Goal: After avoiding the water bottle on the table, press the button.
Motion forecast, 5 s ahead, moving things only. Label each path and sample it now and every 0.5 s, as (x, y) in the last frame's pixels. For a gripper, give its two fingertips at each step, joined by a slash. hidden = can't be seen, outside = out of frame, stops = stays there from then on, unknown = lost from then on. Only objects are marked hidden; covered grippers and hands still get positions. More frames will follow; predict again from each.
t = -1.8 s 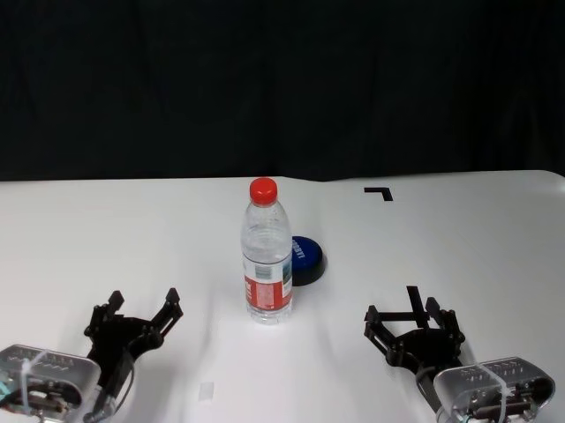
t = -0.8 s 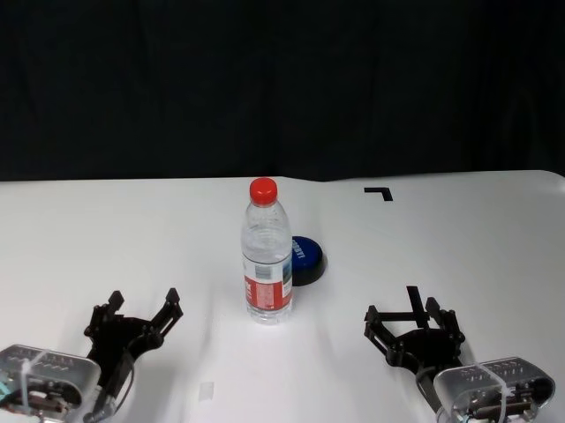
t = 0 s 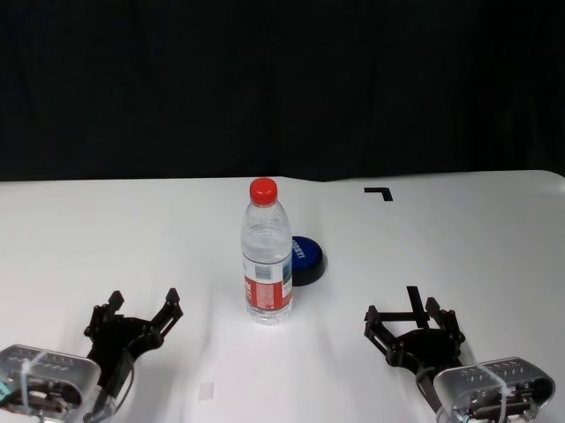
left gripper: (117, 294)/(173, 292) (117, 295)/(172, 293) (103, 286)/(162, 286) (113, 279)/(172, 287) (122, 271)/(182, 287) (132, 263)/(192, 287) (150, 257)/(207, 282) (164, 252)/(219, 277) (175, 251)/(230, 278) (183, 254)/(236, 282) (190, 256)/(243, 284)

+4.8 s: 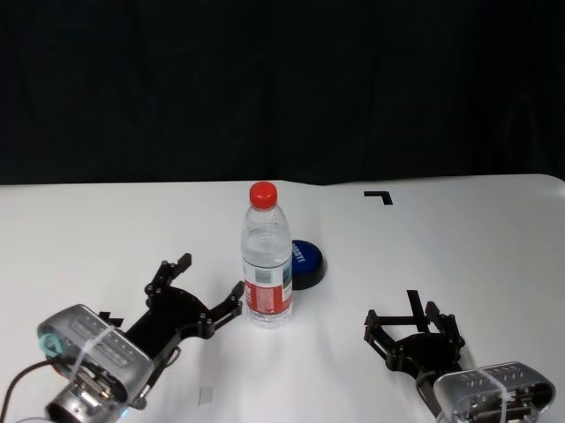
left gripper: (187, 256)/(240, 285) (194, 255)/(246, 282) (201, 253)/(252, 280) (201, 249)/(252, 276) (204, 242)/(253, 270) (205, 240)/(254, 266) (204, 240)/(253, 266) (192, 242)/(243, 268) (161, 247)/(217, 269) (132, 257)/(192, 276) (103, 272)/(168, 286)

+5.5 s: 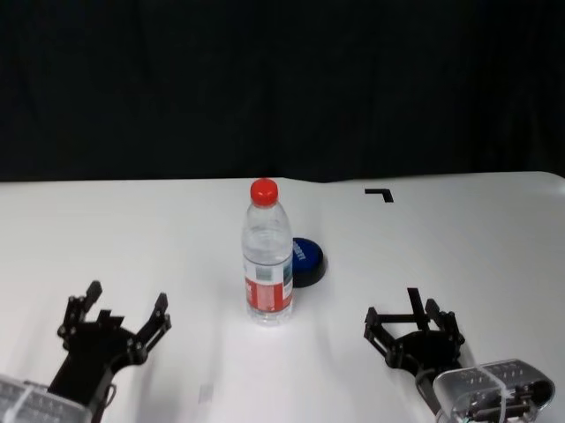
left gripper: (95, 285)/(162, 297) (95, 294)/(162, 305) (105, 288)/(171, 300) (115, 272)/(180, 287) (123, 255)/(185, 273) (127, 245)/(188, 263) (132, 238)/(192, 256) (137, 230)/(195, 250) (143, 223)/(200, 242) (148, 219)/(203, 238) (155, 214)/(208, 234)

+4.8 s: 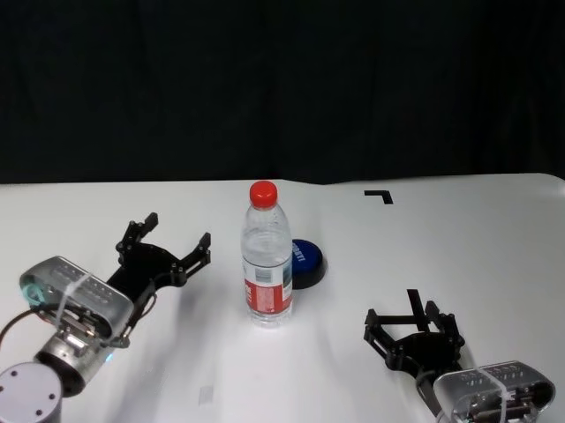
left gripper: (153, 216)/(207, 236) (158, 211)/(210, 230) (162, 207)/(213, 226) (167, 202)/(217, 222) (173, 199)/(222, 219) (178, 197)/(227, 217) (182, 197)/(230, 216) (185, 196)/(233, 216) (189, 193)/(236, 214) (192, 194)/(237, 213) (178, 194)/(227, 213)

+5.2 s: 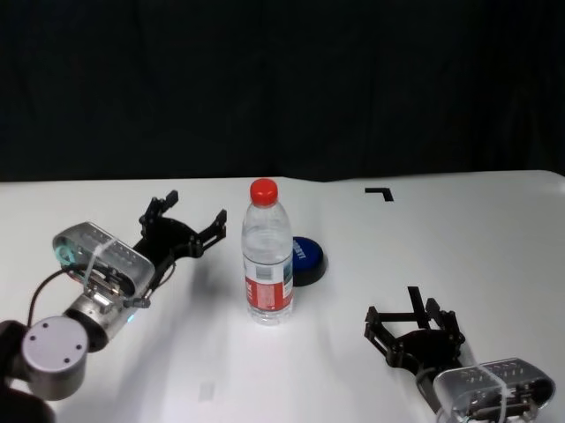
left gripper: (173, 194)/(222, 213) (160, 202)/(212, 221) (149, 210)/(203, 228) (141, 217)/(198, 234) (133, 223)/(192, 240) (127, 230)/(188, 245) (121, 236)/(184, 251) (112, 243)/(177, 256) (105, 248)/(171, 259) (101, 255)/(169, 265) (100, 265)/(169, 273)

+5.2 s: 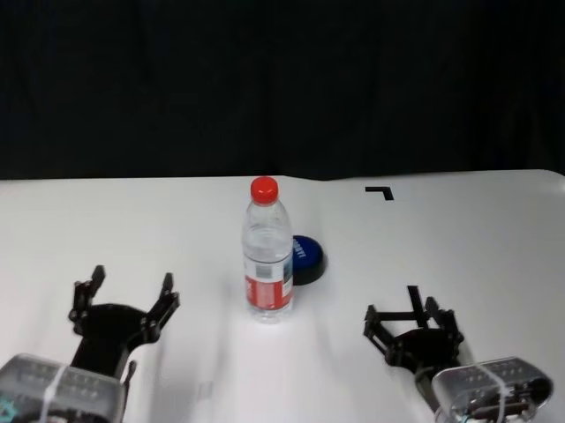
left gripper: (99, 269)/(169, 277) (101, 284)/(169, 290) (103, 287)/(172, 292) (105, 288)/(174, 293) (105, 288)/(174, 293) (105, 288)/(174, 293) (105, 289)/(175, 294) (105, 290)/(175, 295) stops
right gripper: (371, 308)/(430, 300) (370, 308)/(429, 300) (370, 308)/(430, 300) (371, 308)/(430, 300) (371, 308)/(430, 300) (371, 308)/(430, 300) (367, 303)/(426, 293) (370, 286)/(429, 275) (371, 272)/(430, 260) (367, 267)/(425, 254) (363, 263)/(419, 248)

